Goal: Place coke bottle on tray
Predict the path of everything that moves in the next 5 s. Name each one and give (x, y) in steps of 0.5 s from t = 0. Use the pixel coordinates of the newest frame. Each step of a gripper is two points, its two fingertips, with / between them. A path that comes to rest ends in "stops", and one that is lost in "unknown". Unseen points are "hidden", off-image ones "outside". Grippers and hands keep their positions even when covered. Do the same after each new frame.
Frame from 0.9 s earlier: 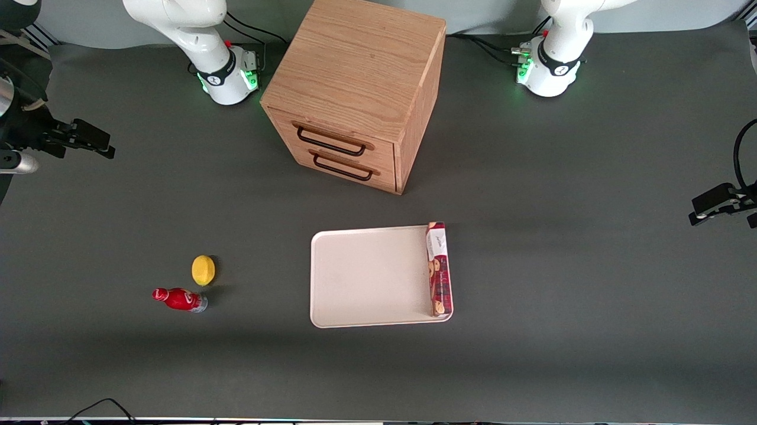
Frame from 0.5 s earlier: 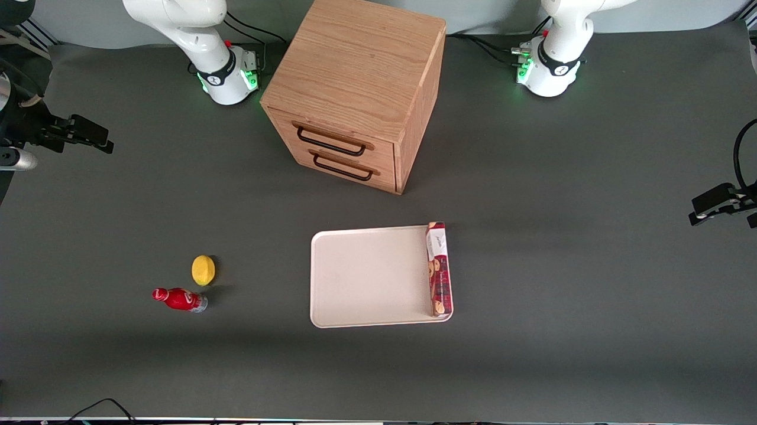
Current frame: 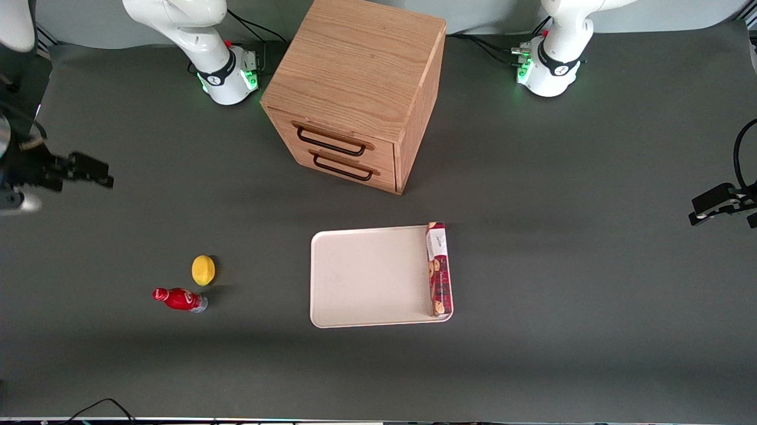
red coke bottle: (181, 300) (181, 300) (181, 300) (181, 300) (184, 297) (198, 279) (263, 247) (303, 250) (328, 251) stops
gripper: (66, 192)/(112, 188) (125, 293)/(165, 285) (152, 303)/(189, 296) (160, 298)/(186, 293) (167, 295)/(179, 292) (167, 274)/(181, 270) (263, 233)/(277, 233) (312, 249)/(324, 251) (293, 252)/(324, 256) (134, 152)/(186, 154) (90, 132)/(137, 136)

